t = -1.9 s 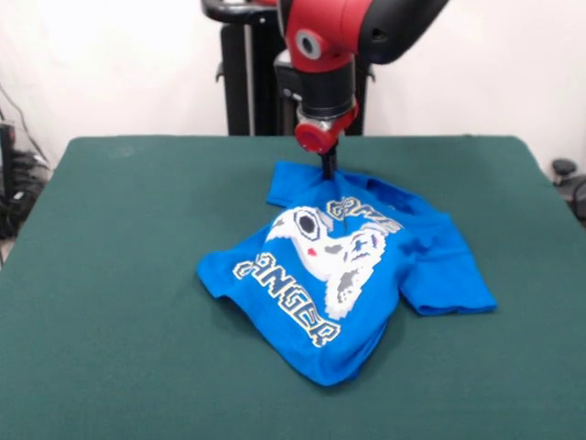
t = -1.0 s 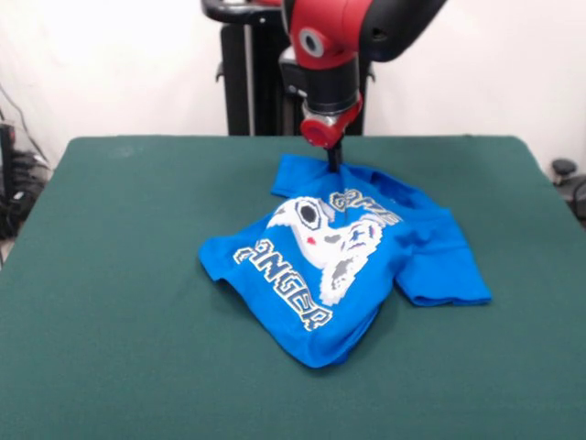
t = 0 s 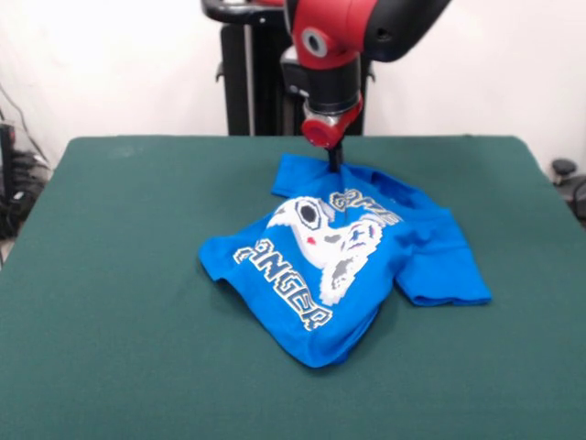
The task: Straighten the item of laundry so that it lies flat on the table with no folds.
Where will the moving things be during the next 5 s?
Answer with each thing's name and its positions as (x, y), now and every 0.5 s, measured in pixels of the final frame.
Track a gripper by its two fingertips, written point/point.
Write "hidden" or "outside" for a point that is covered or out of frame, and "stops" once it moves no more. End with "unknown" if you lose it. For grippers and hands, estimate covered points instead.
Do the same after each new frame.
blue printed T-shirt: (341, 250) (340, 251) (340, 251) (340, 252) (339, 256) (338, 263) stops
gripper: (338, 169)/(338, 169) (345, 158)/(334, 173) (346, 158)/(335, 173) (344, 159)/(332, 175) (331, 171)/(319, 188) (327, 198)/(315, 215) (327, 202)/(313, 219) (324, 201)/(314, 219) (322, 198)/(315, 217) (322, 198)/(315, 216) (318, 188)/(312, 207)

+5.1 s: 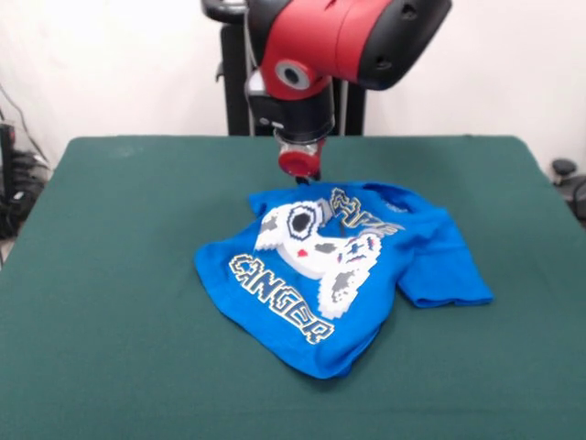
blue printed T-shirt: (336, 262) (336, 258) (336, 253) (335, 248) (331, 231) (331, 219) (334, 217) stops
gripper: (318, 184)/(311, 203) (318, 155)/(314, 176) (318, 149)/(315, 170) (318, 148)/(315, 169) (317, 132)/(312, 153) (334, 120)/(328, 140) (358, 120)/(352, 141) (361, 108)/(360, 129) (349, 117)/(347, 137) (315, 132)/(311, 150) (304, 121)/(299, 139)

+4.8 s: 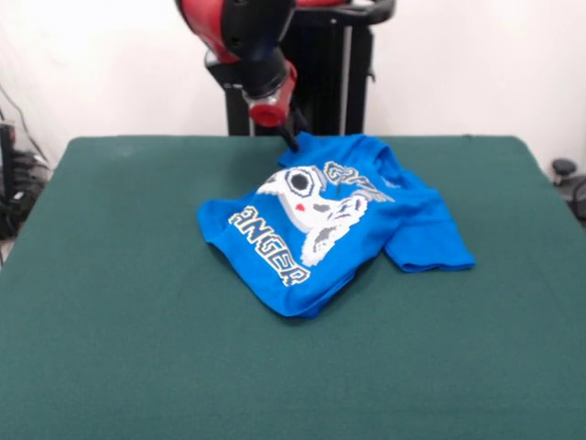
blue printed T-shirt: (335, 216) (335, 216) (335, 216) (335, 216) (335, 216) (335, 216) (335, 216) (335, 216) (334, 216) (328, 216) (323, 214)
gripper: (304, 128)/(299, 146) (305, 111)/(299, 130) (310, 110)/(305, 129) (321, 116)/(317, 135) (314, 128)/(309, 146) (316, 128)/(313, 146) (311, 129)/(310, 147) (303, 127)/(307, 147) (304, 126)/(305, 147) (289, 125)/(287, 146) (263, 124)/(260, 145)

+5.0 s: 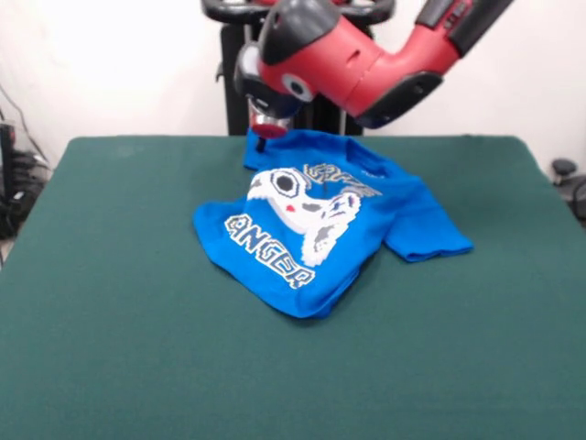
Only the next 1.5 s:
gripper: (263, 124)/(260, 145) (273, 129)/(264, 147) (277, 132)/(266, 149) (280, 134)/(267, 151)

